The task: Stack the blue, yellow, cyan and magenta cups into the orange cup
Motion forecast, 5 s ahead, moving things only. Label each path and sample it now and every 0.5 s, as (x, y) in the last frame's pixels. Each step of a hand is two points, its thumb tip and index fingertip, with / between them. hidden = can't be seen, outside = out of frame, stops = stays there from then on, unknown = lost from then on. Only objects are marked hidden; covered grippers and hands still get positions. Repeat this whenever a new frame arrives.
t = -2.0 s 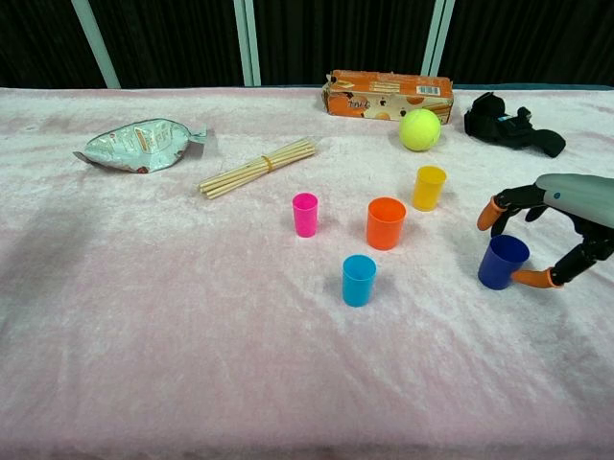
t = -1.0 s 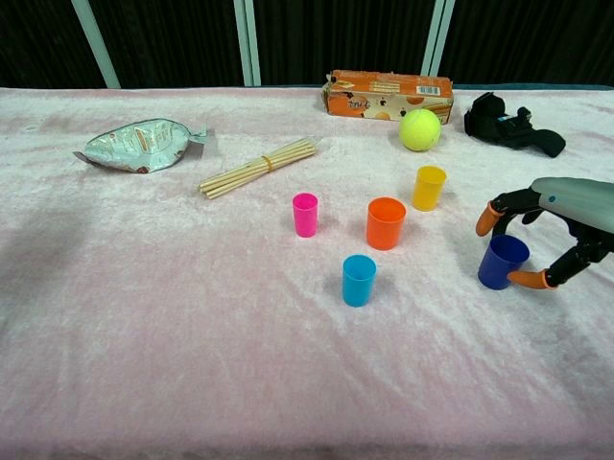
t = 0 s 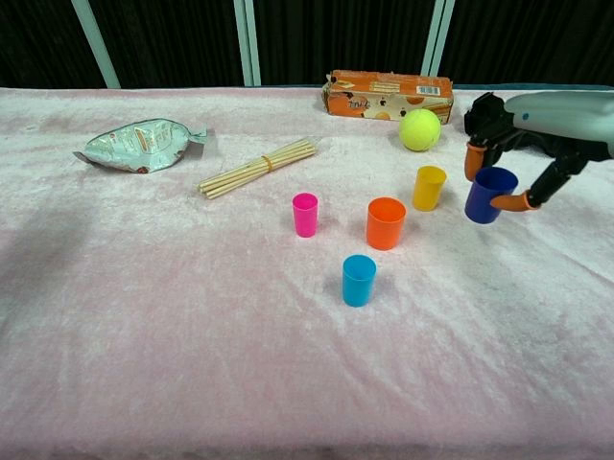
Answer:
dark blue cup: (490, 195) (432, 174) (398, 182) (390, 194) (388, 222) stops
yellow cup: (429, 188) (429, 188) (429, 188) (429, 188) (429, 188) (429, 188) (429, 188) (429, 187) (427, 180) (422, 163) (399, 150)
five-fingered robot hand: (492, 202)/(471, 178) (432, 180)/(411, 160) (397, 188)/(377, 168) (390, 199)/(370, 180) (401, 213)/(359, 162) (427, 186)/(390, 135) (428, 193)/(403, 160) (427, 194)/(409, 172) (424, 185)/(409, 168) (418, 167)/(406, 153) (396, 157)/(380, 141)

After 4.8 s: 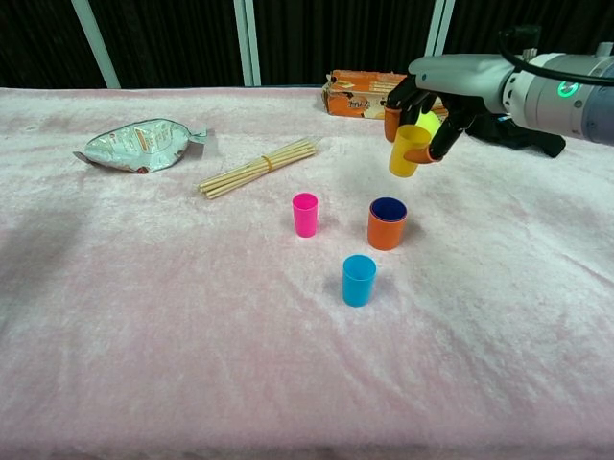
yellow cup: (409, 150) (385, 150) (388, 170) (392, 186) (395, 197) (388, 219) (388, 219) (388, 219) (388, 219) hidden hidden
cyan cup: (359, 280) (359, 280) (359, 280) (359, 280) (359, 280) (359, 280) (359, 280) (359, 280) (359, 280) (359, 280) (360, 264)
five-fingered robot hand: (405, 155)/(391, 140) (382, 159)/(364, 142) (386, 178)/(367, 161) (390, 195)/(371, 178) (396, 204)/(373, 182) (404, 217)/(357, 170) (394, 215)/(346, 164) (376, 264)/(328, 211) (372, 284)/(332, 239) (364, 289)/(335, 256) (362, 273)/(339, 245)

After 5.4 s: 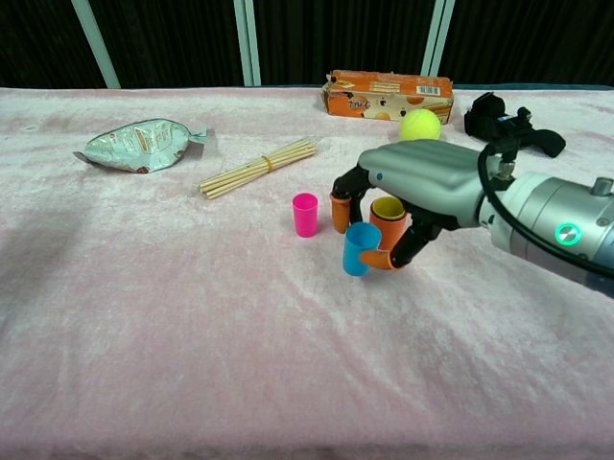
cyan cup: (361, 249) (390, 193) (393, 200) (390, 211) (390, 218) stops
magenta cup: (305, 215) (305, 215) (305, 215) (305, 215) (305, 215) (305, 215) (305, 215) (304, 215) (305, 206) (345, 177) (380, 168)
five-fingered robot hand: (361, 256)/(342, 232) (390, 197)/(373, 176) (393, 204)/(374, 185) (375, 211)/(351, 183) (346, 211)/(317, 169) (319, 216)/(295, 180) (312, 225)/(294, 197) (308, 224)/(294, 204) (306, 213)/(294, 195) (347, 185)/(333, 167) (383, 177)/(367, 159)

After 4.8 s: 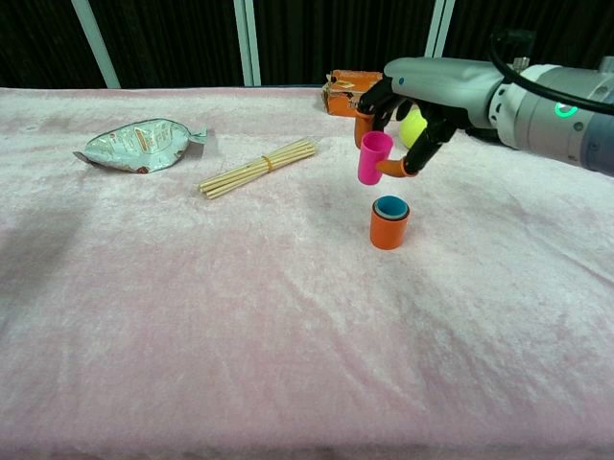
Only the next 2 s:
magenta cup: (374, 158) (388, 184) (399, 194) (390, 217) (390, 217)
five-fingered robot hand: (377, 166)/(362, 149) (392, 194)/(375, 174) (403, 202)/(387, 185) (431, 202)/(390, 140) (507, 158)/(462, 73)

